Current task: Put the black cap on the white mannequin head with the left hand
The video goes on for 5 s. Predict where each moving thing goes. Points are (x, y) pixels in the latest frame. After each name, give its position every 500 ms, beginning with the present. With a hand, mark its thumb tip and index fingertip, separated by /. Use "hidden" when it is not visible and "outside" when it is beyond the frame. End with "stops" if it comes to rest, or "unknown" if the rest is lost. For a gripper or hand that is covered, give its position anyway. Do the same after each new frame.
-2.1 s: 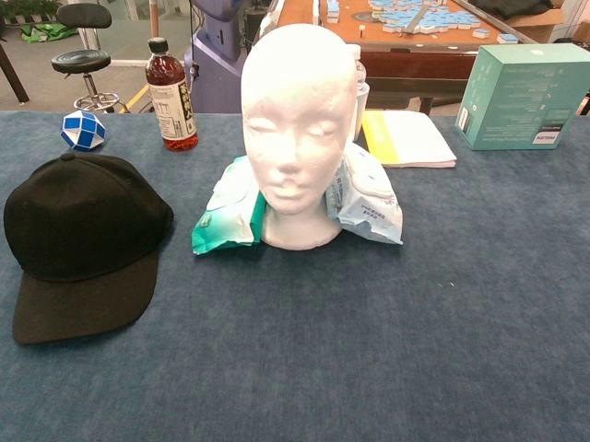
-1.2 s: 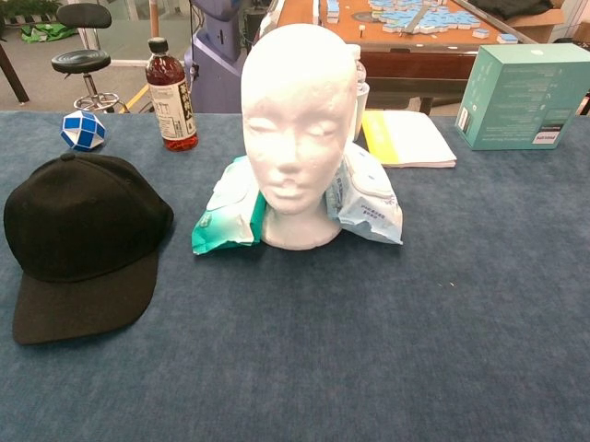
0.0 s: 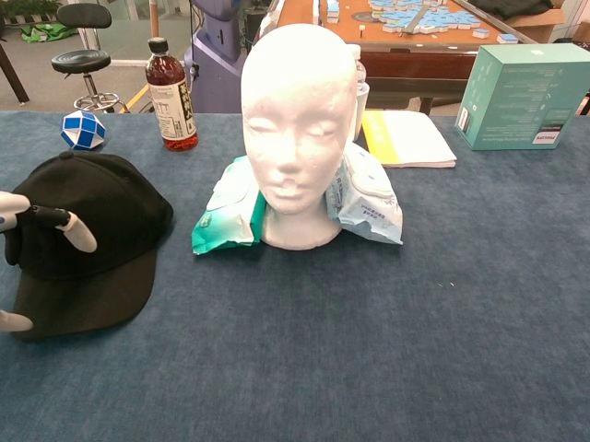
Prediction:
black baseball cap: (85, 242) (61, 212) (61, 212) (61, 212) (62, 211) (63, 211) (62, 201) (63, 180) (64, 167) (66, 157) (70, 144)
left robot hand: (30, 324)/(91, 248) (2, 296)/(55, 224) (15, 296)/(43, 241) (29, 302)/(39, 262) (32, 302)/(36, 265) (31, 304)/(32, 268) (30, 290)/(29, 253) (32, 255)/(31, 212) (25, 228)/(25, 198) (17, 206)/(13, 191) outside

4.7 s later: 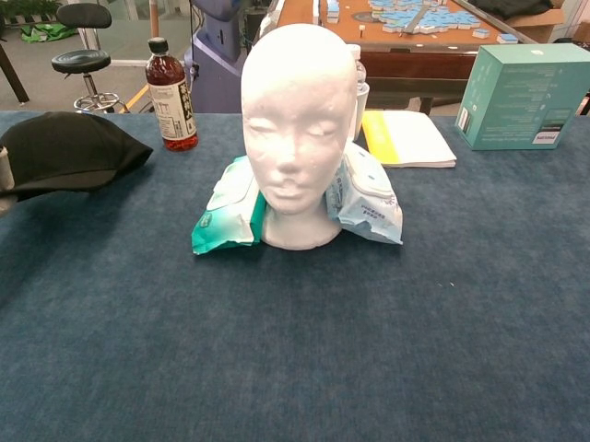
black baseball cap: (67, 154) (72, 137) (76, 117) (78, 41) (137, 5) (218, 0) (272, 6) (286, 38) (280, 83) (287, 102) (295, 107)
left robot hand: (15, 198)/(8, 188) outside outside outside outside outside (212, 0)/(206, 0) (223, 69)/(214, 58) (200, 141)/(191, 127) (149, 190)/(183, 93) (93, 199)/(123, 91)

